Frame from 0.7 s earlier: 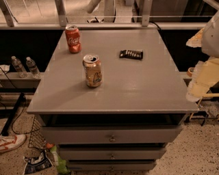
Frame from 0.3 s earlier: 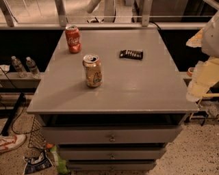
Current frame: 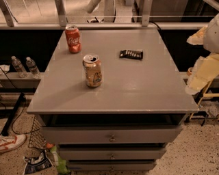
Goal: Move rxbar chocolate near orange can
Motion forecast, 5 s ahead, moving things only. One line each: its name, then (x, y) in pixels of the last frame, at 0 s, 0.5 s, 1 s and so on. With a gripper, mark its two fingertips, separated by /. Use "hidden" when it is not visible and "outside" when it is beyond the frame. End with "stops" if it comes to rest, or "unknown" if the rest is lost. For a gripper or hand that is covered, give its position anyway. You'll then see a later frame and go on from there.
robot gripper with yellow fingers: (189, 92)/(188, 41) (170, 78)/(174, 40) (164, 72)/(170, 39) (161, 68)/(170, 38) (155, 64)/(166, 41) (154, 64)/(166, 41) (150, 63)/(162, 42) (143, 62)/(155, 41) (137, 60)/(148, 41) (133, 59)/(141, 46) (132, 57)/(139, 47)

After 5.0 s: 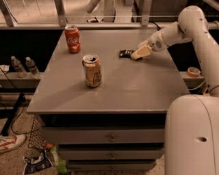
black rxbar chocolate bar: (131, 55) (132, 53) (135, 52) (140, 51) (145, 50) (141, 51) (128, 56) (116, 61) (110, 67) (108, 69) (107, 70)
robot gripper with yellow fingers: (132, 57)/(139, 47) (133, 55)/(137, 48) (136, 54)/(140, 47) (141, 53)/(145, 46) (146, 52)/(150, 45) (143, 54)/(147, 46) (130, 58)/(134, 50) (118, 64)/(121, 55) (112, 69)/(116, 60) (110, 72)/(114, 63) (109, 72)/(113, 63)

